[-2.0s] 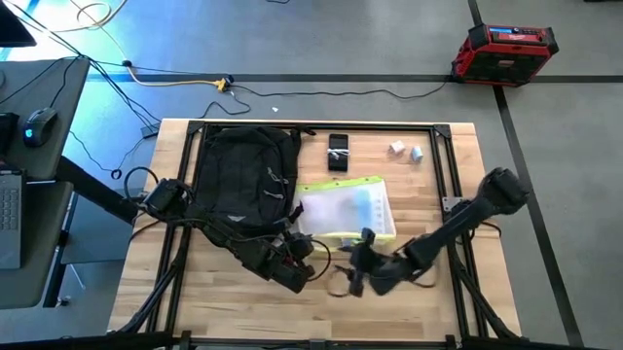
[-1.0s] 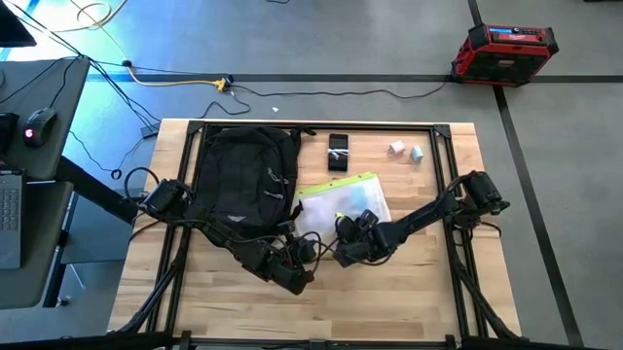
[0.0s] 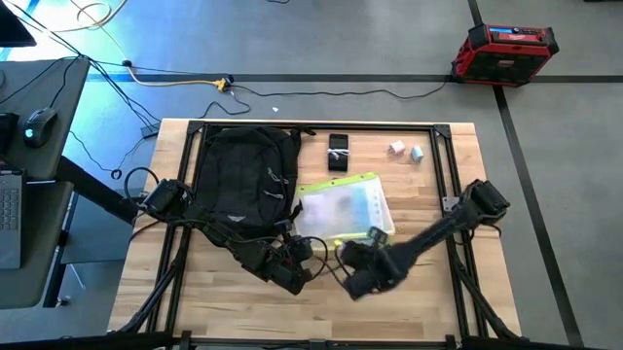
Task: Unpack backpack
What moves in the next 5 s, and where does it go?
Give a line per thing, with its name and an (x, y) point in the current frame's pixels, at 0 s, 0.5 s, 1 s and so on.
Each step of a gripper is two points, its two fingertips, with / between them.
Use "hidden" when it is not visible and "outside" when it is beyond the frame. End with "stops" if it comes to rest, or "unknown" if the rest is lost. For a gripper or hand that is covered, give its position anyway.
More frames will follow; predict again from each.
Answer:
blue and white pill organizer: (366, 207) (359, 208) (352, 209) (349, 213) stops
small purple and white tube: hidden hidden hidden hidden hidden hidden (407, 184) hidden (420, 167) stops
small dark cube: (344, 203) (337, 201) (330, 200) stops
robot's right gripper: (354, 254)/(354, 254) (394, 213)/(394, 213) (372, 254)/(372, 254) (411, 187)/(411, 187) (422, 171)/(422, 171) (410, 172)/(413, 169) (383, 181)/(391, 175) (395, 191)/(404, 186) (409, 175)/(418, 170) (377, 220)/(383, 211) (339, 262)/(341, 251)

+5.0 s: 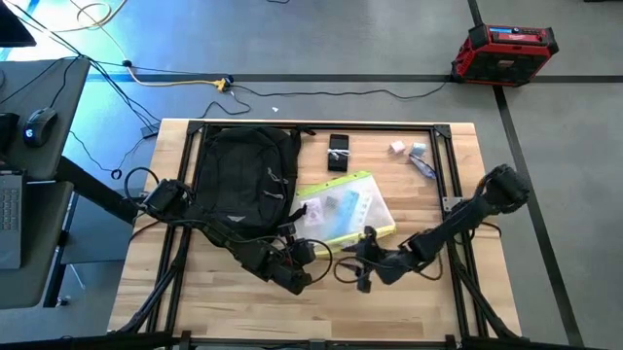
translucent zip pouch with yellow-green trim: (345, 213) (345, 213) (347, 218) (350, 223) (352, 228) stops
blue and white pill organizer: (351, 214) (352, 214) (356, 222) (359, 231) (362, 239) (363, 244) (363, 250) (361, 250) (357, 246) (360, 244) (373, 244)
small plastic packet with green contents and pink label: (312, 212) (312, 212) (318, 213) (324, 215) (329, 216) stops
small dark cube: (331, 203) (331, 203) (337, 208) (344, 212) (350, 217) stops
robot's left gripper: (313, 245)/(313, 245) (313, 244)/(313, 244) (313, 244)/(313, 244) (312, 244)/(312, 244) (311, 241)/(311, 241) (311, 241)/(311, 241) (306, 236)/(306, 236) (316, 249)/(316, 249) (321, 257)/(321, 257) (320, 250)/(320, 250) (320, 249)/(320, 249)
robot's right gripper: (339, 262)/(341, 251) (336, 250)/(338, 239) (341, 242)/(345, 226) (343, 255)/(346, 238) (355, 276)/(354, 258) (362, 288)/(360, 269) (382, 295)/(381, 276) (366, 281)/(377, 266) (367, 278)/(378, 263) (355, 299)/(358, 279) (383, 278)/(391, 260)

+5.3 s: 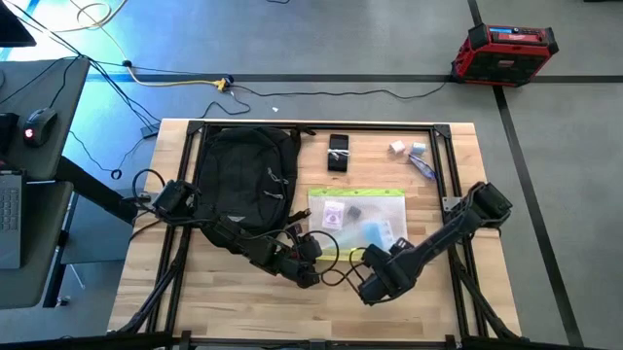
blue and white pill organizer: (381, 244) (369, 251) (358, 259) (347, 266) (348, 267) (341, 274) (348, 275) (353, 276) (360, 235) (369, 166) (367, 150)
small plastic packet with green contents and pink label: (333, 215) (333, 211) (333, 206) stops
robot's left gripper: (319, 249)/(319, 249) (317, 248)/(317, 248) (317, 226)/(317, 226) (311, 250)/(312, 254) (328, 270)/(328, 270) (327, 271)/(327, 271) (331, 271)/(331, 271) (321, 272)/(321, 272) (315, 268)/(315, 268) stops
robot's right gripper: (380, 274)/(392, 258) (391, 278)/(403, 260) (362, 288)/(373, 269) (362, 286)/(372, 267) (358, 277)/(368, 260) (342, 282)/(351, 268) (333, 274)/(338, 266) (344, 285)/(347, 281) (350, 222)/(355, 218) (362, 157)/(367, 158) (357, 153)/(363, 153)

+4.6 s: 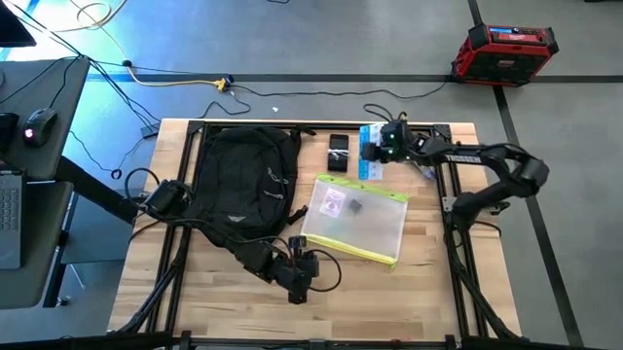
robot's left gripper: (315, 268)/(315, 268) (316, 268)/(316, 268) (316, 268)/(316, 268) (318, 259)/(318, 259) (325, 238)/(323, 251) (323, 219)/(324, 229) (325, 221)/(325, 221) (327, 234)/(327, 234) stops
robot's right gripper: (361, 156)/(366, 156) (357, 150)/(363, 149) (362, 140)/(370, 139) (367, 146)/(376, 141) (356, 224)/(363, 214) (346, 237)/(353, 226) (338, 270)/(339, 257) (336, 245)/(341, 234) (334, 244)/(340, 231) (336, 241)/(341, 228) (338, 251)/(338, 250)

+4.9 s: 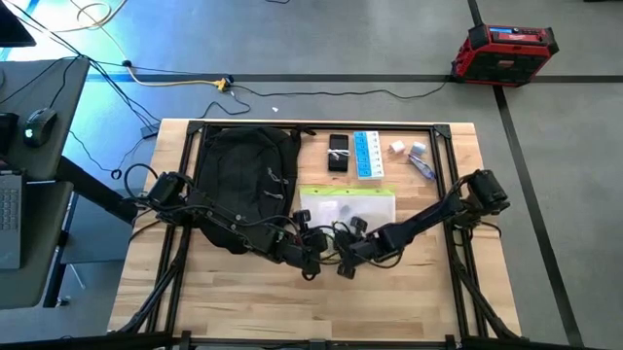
small plastic packet with green contents and pink label: (329, 213) (332, 213) (364, 181) (347, 153) (326, 170) (324, 177) (325, 178) (324, 178) (322, 179) (318, 178) (316, 177)
robot's right gripper: (337, 248)/(337, 247) (341, 262)/(341, 262) (373, 189)/(373, 189) (345, 148)/(345, 148) (324, 165)/(324, 165) (328, 178)/(333, 168) (335, 260)/(339, 249) (328, 246)/(337, 232) (333, 226)/(344, 214) (326, 226)/(336, 213) (323, 232)/(333, 219)

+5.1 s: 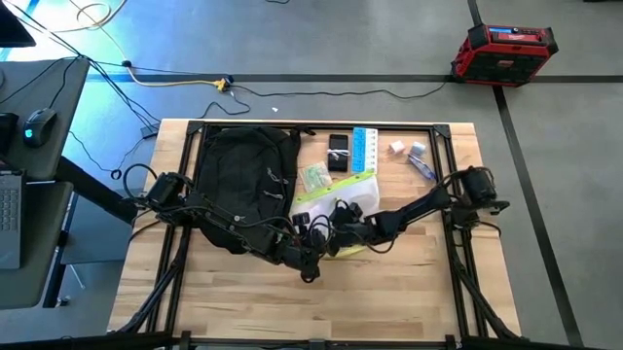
robot's right gripper: (325, 236)/(334, 222) (341, 242)/(350, 227) (324, 244)/(332, 229) (333, 235)/(341, 220) (334, 238)/(343, 223) (330, 253)/(336, 235) (337, 244)/(345, 228) (336, 237)/(345, 223) (332, 259)/(337, 241) (331, 254)/(338, 237) (331, 263)/(335, 241)

